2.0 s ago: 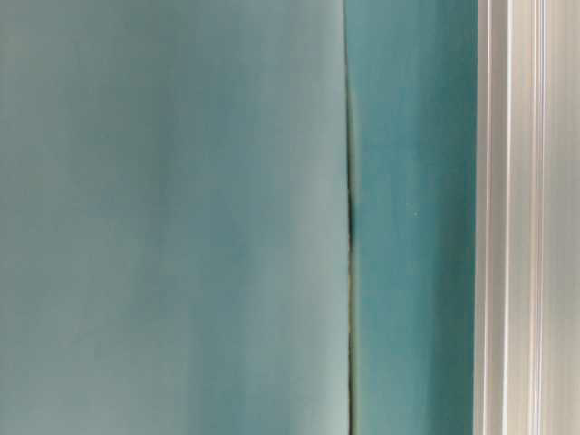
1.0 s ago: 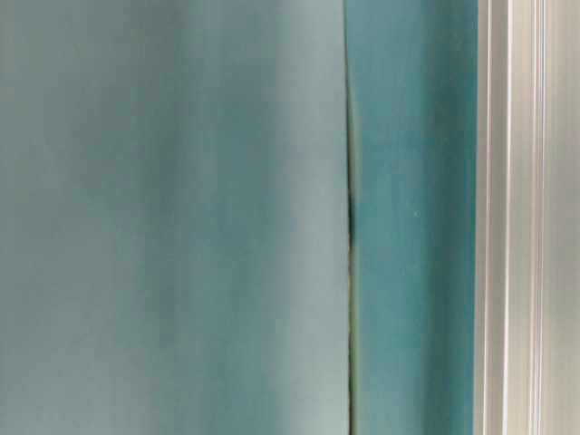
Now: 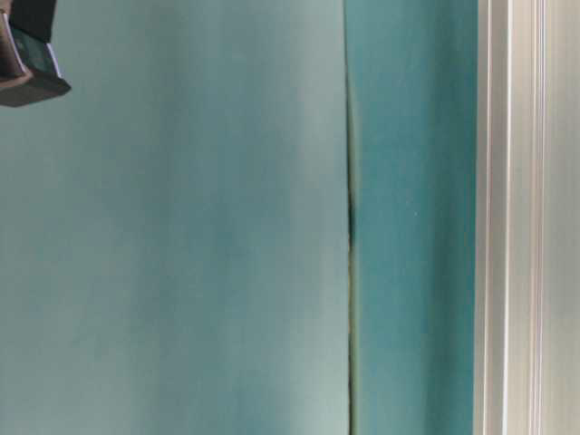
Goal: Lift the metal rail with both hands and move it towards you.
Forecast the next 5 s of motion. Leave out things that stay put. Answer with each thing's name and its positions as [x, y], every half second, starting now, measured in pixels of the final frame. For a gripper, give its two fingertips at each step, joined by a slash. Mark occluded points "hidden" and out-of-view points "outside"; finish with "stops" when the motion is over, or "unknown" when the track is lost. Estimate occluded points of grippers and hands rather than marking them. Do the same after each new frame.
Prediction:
metal rail: [535, 217] [535, 217] [535, 217] [535, 217] [534, 217] [532, 217] [531, 217] [519, 216] [407, 214] [232, 210] [38, 210]

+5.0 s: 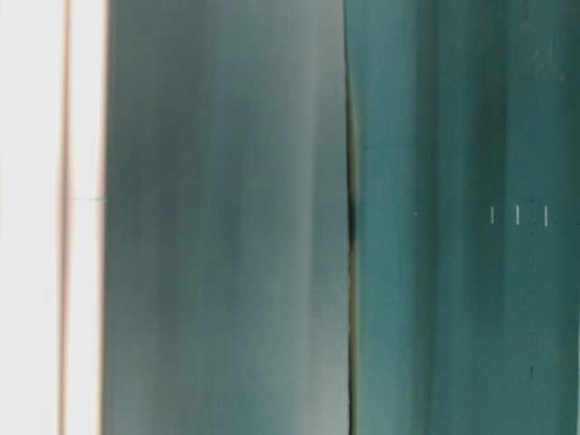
metal rail: [38, 210] hidden hidden [164, 210] [354, 214] [449, 218] [490, 218] [506, 219] [510, 220] stops

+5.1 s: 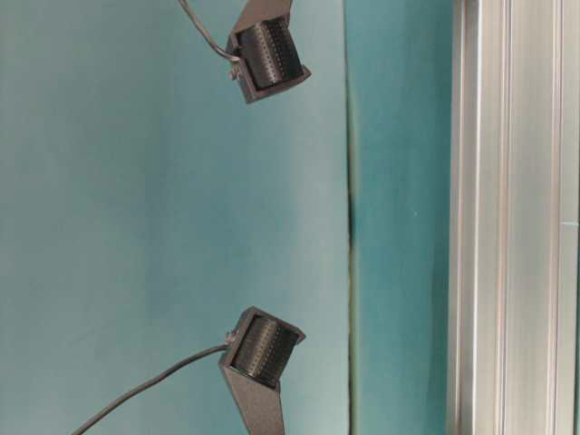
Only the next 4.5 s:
gripper: outside outside outside outside outside outside outside [348, 8]/[325, 20] [203, 8]/[194, 19] outside

